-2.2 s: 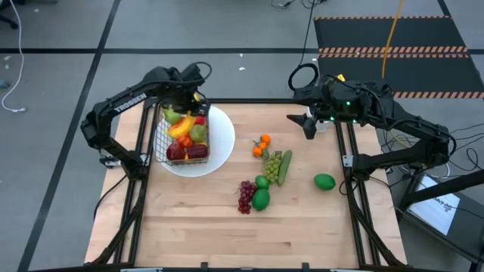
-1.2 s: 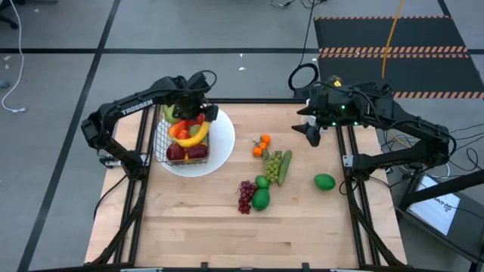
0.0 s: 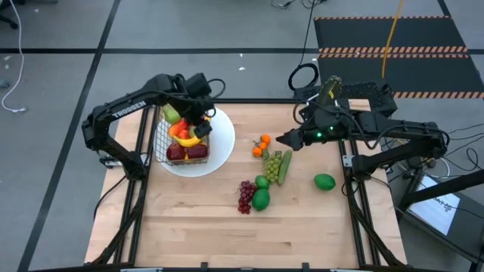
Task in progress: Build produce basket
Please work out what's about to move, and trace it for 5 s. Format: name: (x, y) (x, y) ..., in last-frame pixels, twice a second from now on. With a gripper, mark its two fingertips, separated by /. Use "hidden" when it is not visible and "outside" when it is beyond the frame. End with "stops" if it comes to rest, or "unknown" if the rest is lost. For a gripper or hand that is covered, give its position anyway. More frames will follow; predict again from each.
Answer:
yellow banana: (195, 137) (188, 132) stops
green cucumber: (284, 167) (284, 167) (284, 167) (284, 167) (284, 167) (284, 168) (285, 169) (284, 169) (280, 160) (276, 153) (274, 149)
robot's left gripper: (204, 127)/(208, 133) (199, 120)/(201, 123) (201, 108)/(203, 109) (198, 109)/(200, 110) (203, 123)/(205, 123) (204, 129)/(207, 129) (205, 133)/(208, 134) (214, 136)/(217, 137) (239, 126)/(247, 130) (250, 130)/(257, 133) (252, 128)/(260, 131)
robot's right gripper: (277, 139)/(285, 135) (260, 149)/(267, 146) (261, 159)/(271, 156) (278, 171)/(291, 170) (281, 171)/(292, 172) (281, 167)/(292, 166) (283, 172)/(288, 171) (283, 172)/(287, 172) (278, 161)/(279, 161) (275, 156)/(275, 154) (272, 152)/(273, 150)

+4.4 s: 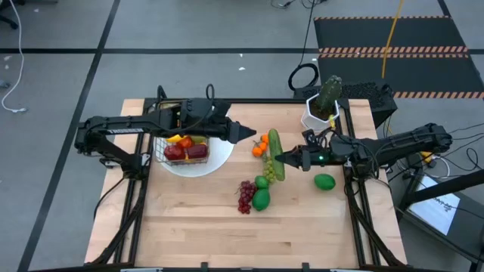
green cucumber: (276, 154) (274, 149) (273, 147) (273, 147) (273, 148) (264, 131) (250, 115) (249, 116) (249, 122) (248, 134) (247, 140)
small orange: hidden hidden hidden hidden hidden hidden (221, 1) (247, 21) (263, 38) (261, 49) (257, 54)
robot's left gripper: (250, 130)/(256, 132) (252, 129)/(259, 131) (268, 130)/(274, 132) (276, 138)/(280, 139) (278, 140)/(280, 140) (269, 121)/(269, 123) (256, 105)/(255, 112) (254, 105)/(252, 116) (255, 113)/(253, 123) (255, 127)/(253, 131) (254, 132)/(254, 130)
robot's right gripper: (276, 157)/(276, 156) (273, 152)/(273, 150) (271, 150)/(272, 148) (271, 150)/(272, 148) (275, 153)/(275, 148) (293, 160)/(288, 154) (292, 162)/(288, 156) stops

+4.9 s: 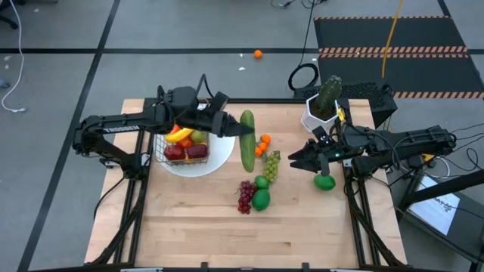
green cucumber: (247, 141) (248, 140) (245, 137) (236, 133) (211, 124) (192, 115) (187, 118) (188, 129) (190, 139) stops
robot's left gripper: (254, 131)/(254, 131) (255, 131)/(255, 129) (256, 133)/(255, 137) (245, 124)/(245, 128) (211, 119)/(215, 122) (191, 103)/(196, 107) (191, 111)/(196, 115) (190, 124)/(196, 129) (189, 129)/(196, 135) (191, 124)/(201, 132) (198, 110)/(207, 116)
robot's right gripper: (290, 164)/(288, 158) (290, 163)/(288, 156) (289, 162)/(288, 155) (289, 161)/(289, 155) (287, 154)/(289, 151) (286, 148)/(289, 147) (287, 151)/(291, 149) (287, 150)/(291, 149) (287, 150)/(291, 150) (285, 151)/(290, 150) (285, 155)/(290, 153)

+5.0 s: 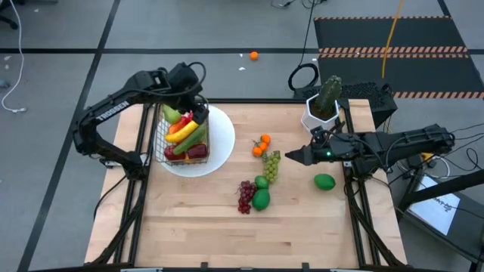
green avocado: (324, 181) (324, 181) (324, 181) (325, 182) (326, 183) (327, 185) (322, 192) (310, 207) (302, 212) (303, 210) (286, 182)
robot's left gripper: (198, 110)/(207, 116) (206, 118)/(213, 124) (216, 142)/(221, 147) (223, 159)/(228, 164) (222, 169)/(227, 175) (223, 163)/(228, 170) (224, 157)/(229, 164) (231, 163)/(236, 169) (247, 165)/(252, 175) (273, 177)/(273, 200) (273, 166)/(279, 188)
robot's right gripper: (285, 155)/(290, 153) (292, 173)/(297, 169) (317, 185)/(324, 178) (322, 187)/(327, 172) (323, 191)/(324, 173) (326, 194)/(328, 179) (317, 202)/(323, 191) (304, 210)/(308, 204) (300, 211)/(299, 209) (302, 208)/(298, 209) (285, 179)/(283, 182)

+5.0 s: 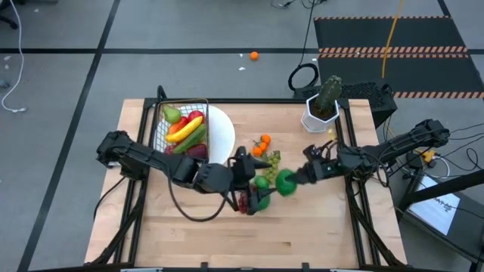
green avocado: (286, 182) (288, 157) (290, 136) (289, 135) (288, 136) (287, 138) (263, 127) (224, 109) (193, 96) (192, 106) (191, 117)
robot's left gripper: (273, 166)/(279, 188) (263, 145)/(275, 166) (271, 135)/(283, 156) (276, 129)/(290, 149) (281, 126)/(293, 146) (283, 130)/(293, 146) (264, 121)/(274, 138) (217, 104)/(226, 113) (193, 94)/(196, 92) (187, 86)/(193, 95) (193, 110)/(195, 133)
robot's right gripper: (285, 179)/(283, 182) (290, 134)/(288, 140) (293, 130)/(290, 136) (291, 129)/(289, 135) (290, 130)/(287, 137) (289, 130)/(287, 137) (299, 128)/(293, 134) (302, 132)/(297, 131) (300, 134)/(297, 131) (300, 132)/(297, 132) (298, 136)/(295, 135)

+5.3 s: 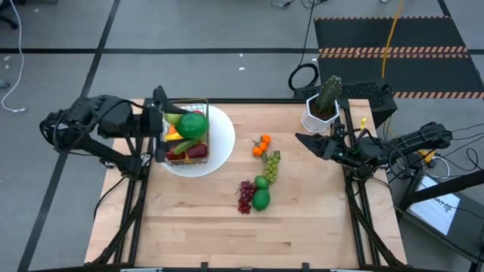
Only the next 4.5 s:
green avocado: (191, 125) (186, 110) stops
robot's left gripper: (194, 114)/(195, 138) (184, 101)/(192, 120) (178, 106)/(188, 119) (177, 101)/(193, 110) (183, 96)/(198, 103) (181, 122)/(191, 128) (181, 154)/(185, 161) (188, 173)/(192, 181) stops
robot's right gripper: (298, 137)/(295, 135) (297, 135)/(297, 132) (297, 131)/(300, 129) (296, 134)/(300, 130) (294, 139)/(297, 136) (272, 160)/(274, 161) (252, 188)/(260, 194) (257, 197)/(270, 202) (255, 199)/(270, 202) (258, 203)/(269, 205)

